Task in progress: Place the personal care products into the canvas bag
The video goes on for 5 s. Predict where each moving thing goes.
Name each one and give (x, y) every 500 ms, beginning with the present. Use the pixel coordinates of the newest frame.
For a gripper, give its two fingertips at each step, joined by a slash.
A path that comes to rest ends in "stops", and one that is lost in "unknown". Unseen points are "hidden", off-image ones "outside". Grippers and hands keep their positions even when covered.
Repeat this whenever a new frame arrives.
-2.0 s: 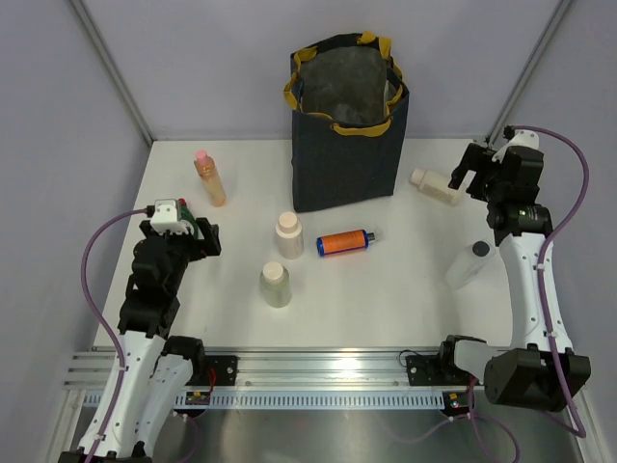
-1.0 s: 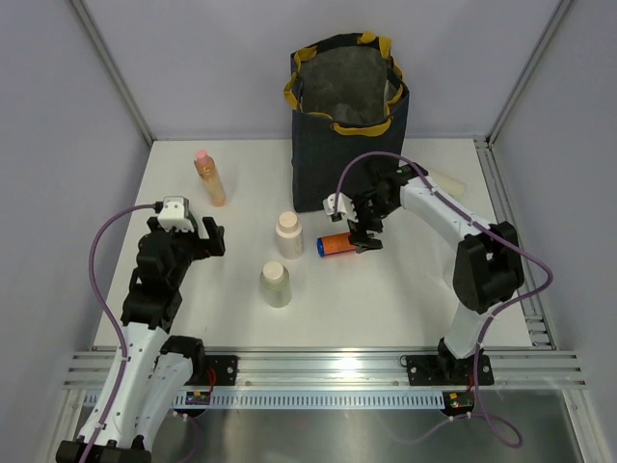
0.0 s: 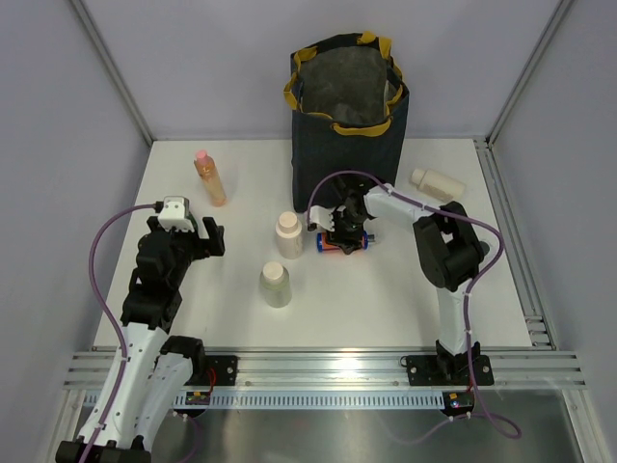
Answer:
orange bottle with blue ends: (344, 241) (352, 227) (332, 100) (358, 81) (370, 95) hidden hidden hidden hidden hidden hidden
white bottle with cream cap: (289, 235) (289, 235) (289, 235) (289, 235) (289, 235) (289, 235) (289, 235) (289, 235) (289, 235) (291, 234) (302, 227)
robot's left gripper: (186, 226)/(221, 226) (186, 225)/(221, 226) (192, 224)/(226, 227) (196, 225)/(230, 228) (200, 224)/(233, 229) (205, 223)/(237, 229) (255, 230)/(282, 242) (269, 225)/(297, 239) (274, 226)/(301, 238) (282, 220)/(304, 229) (289, 212)/(309, 216)
robot's right gripper: (347, 252)/(345, 237) (351, 240)/(354, 222) (324, 118)/(336, 98) (344, 75)/(363, 64) (365, 115)/(382, 105) (359, 152)/(373, 143) (350, 145)/(372, 128) (360, 107)/(384, 79) (359, 175)/(374, 149) (361, 199)/(373, 171) (348, 246)/(361, 220)

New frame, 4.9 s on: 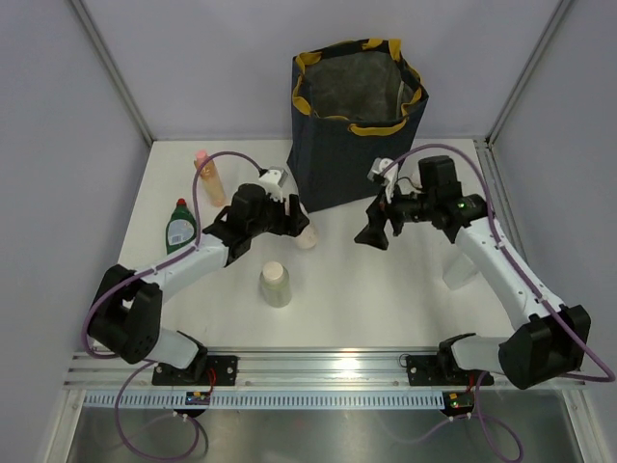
white bottle with cream cap: (302, 228) (304, 222) (307, 219) (310, 214) (317, 181) (340, 80) (357, 57) hidden hidden hidden hidden
robot's left gripper: (287, 214)/(308, 219) (299, 221)/(314, 216) (309, 218)/(319, 210) (310, 216)/(318, 206) (278, 172)/(290, 165) (209, 165)/(241, 164) (200, 210)/(233, 209) (201, 215)/(234, 214) (203, 214)/(235, 213) (202, 218)/(234, 213) (196, 208)/(228, 200)
robot's right gripper: (355, 239)/(365, 212) (321, 240)/(341, 218) (313, 246)/(328, 219) (314, 240)/(326, 218) (317, 222)/(326, 200) (323, 117)/(342, 98) (334, 98)/(358, 93) (318, 138)/(334, 131) (317, 160)/(332, 154) (316, 162)/(334, 152) (332, 110)/(349, 93)

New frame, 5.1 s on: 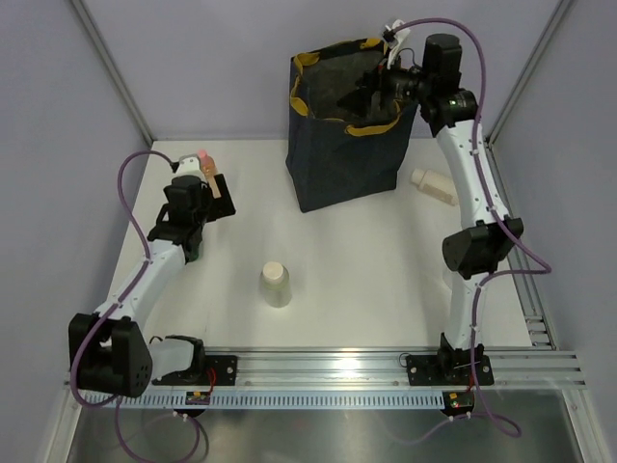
peach bottle with pink cap: (210, 178) (210, 178) (211, 178) (217, 177) (242, 175) (288, 105) (319, 68) hidden hidden hidden hidden
dark canvas bag with yellow handles: (348, 123) (348, 123) (349, 123) (349, 123) (349, 123) (351, 123) (349, 124) (346, 126) (338, 129) (331, 130) (330, 127)
robot's left gripper: (195, 206)/(228, 199) (199, 189)/(229, 185) (200, 163)/(221, 160) (203, 161)/(219, 159) (229, 157)/(243, 152) (266, 91)/(279, 87) (307, 32)/(322, 28) (320, 80)/(337, 82) (326, 114)/(341, 121) (324, 119)/(347, 128) (311, 86)/(340, 93)
robot's right gripper: (336, 103)/(354, 84) (360, 176)/(364, 139) (358, 213)/(362, 184) (359, 215)/(363, 186) (358, 227)/(364, 202) (359, 238)/(367, 216) (362, 248)/(370, 228) (363, 250)/(372, 229) (363, 250)/(372, 230) (364, 250)/(372, 230) (371, 244)/(382, 225)

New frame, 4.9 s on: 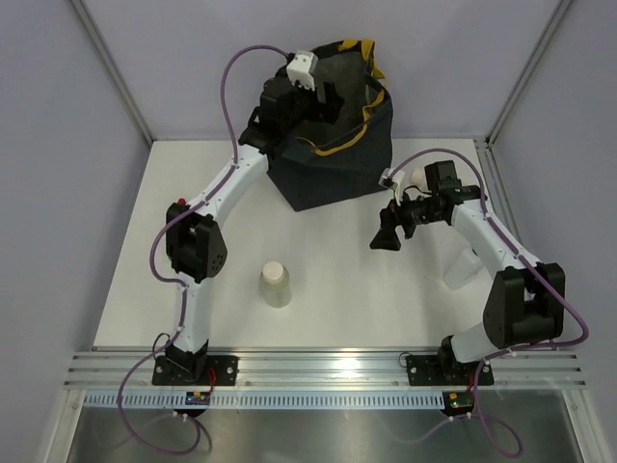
translucent white bottle with black cap: (468, 265) (468, 265) (468, 265) (468, 265) (468, 265) (474, 265) (475, 255) (438, 245) (400, 238) (388, 199) (372, 159)
robot's left gripper: (312, 90)/(341, 97) (239, 71)/(277, 81) (220, 205)/(253, 215) (225, 229)/(256, 241) (225, 232)/(256, 243) (226, 234)/(257, 245) (227, 234)/(257, 245) (228, 235)/(258, 245) (239, 236)/(266, 247) (251, 227)/(276, 235) (257, 214)/(281, 219)
robot's right gripper: (370, 245)/(380, 226) (401, 203)/(425, 186) (442, 217)/(478, 213) (448, 246)/(475, 224) (452, 265)/(474, 241) (464, 273)/(484, 247) (472, 257)/(483, 243) (432, 237)/(442, 226) (400, 228)/(405, 225) (394, 190)/(395, 186) (381, 148)/(382, 143)

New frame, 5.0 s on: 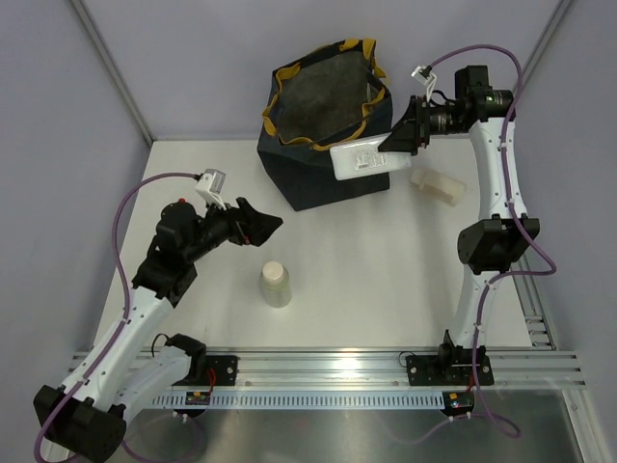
translucent white bottle with black cap: (371, 156) (341, 141) (329, 77) (337, 112) hidden hidden hidden hidden hidden hidden hidden
pale green bottle with cream cap: (275, 285) (275, 285) (275, 285) (275, 285) (275, 285) (275, 285) (275, 285) (275, 285) (288, 258) (304, 251) (308, 246)
robot's left gripper: (257, 213)/(281, 218) (257, 208)/(281, 213) (256, 210)/(280, 214) (245, 219)/(273, 221) (243, 245)/(269, 244) (257, 263)/(286, 269) (260, 278)/(293, 284) (266, 267)/(291, 270) (270, 249)/(291, 245) (292, 246)/(306, 234) (300, 236)/(311, 223)
robot's right gripper: (378, 148)/(378, 143) (350, 128)/(348, 128) (337, 70)/(340, 66) (331, 111)/(344, 104) (315, 151)/(327, 137) (315, 121)/(338, 99) (355, 173)/(370, 145) (359, 226)/(367, 199) (329, 252)/(344, 227) (298, 252)/(318, 228) (299, 255)/(313, 237)

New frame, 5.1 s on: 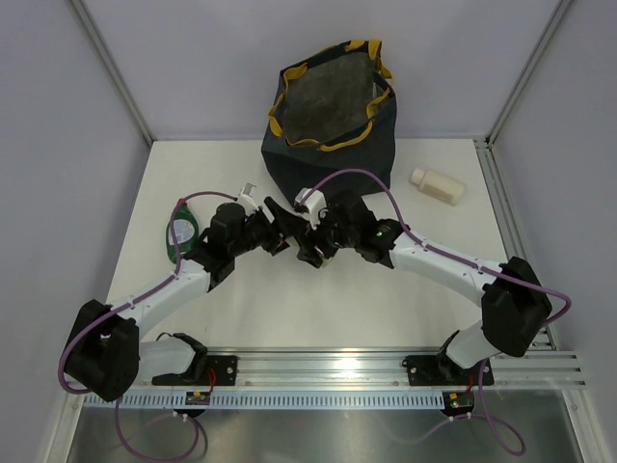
pale green bottle with cream cap: (308, 245) (314, 236) (319, 175) (322, 103) (330, 117) hidden hidden hidden hidden hidden hidden
dark green bottle with red cap: (182, 233) (182, 233) (182, 233) (182, 233) (182, 233) (182, 233) (182, 233) (189, 235) (223, 243) (255, 253) (270, 255)
robot's left gripper: (300, 235)/(310, 222) (292, 227)/(307, 213) (234, 203)/(261, 196) (195, 219)/(229, 213) (177, 230)/(212, 219) (169, 226)/(200, 215) (166, 223)/(196, 216) (178, 229)/(201, 224) (218, 236)/(235, 225) (253, 246)/(263, 230) (260, 247)/(268, 230)
robot's right gripper: (299, 256)/(313, 236) (306, 258)/(315, 235) (318, 211)/(329, 187) (311, 92)/(334, 76) (320, 140)/(342, 134) (319, 144)/(344, 137) (340, 113)/(365, 87) (342, 174)/(358, 148) (329, 227)/(335, 200) (286, 252)/(307, 242) (253, 256)/(275, 243)

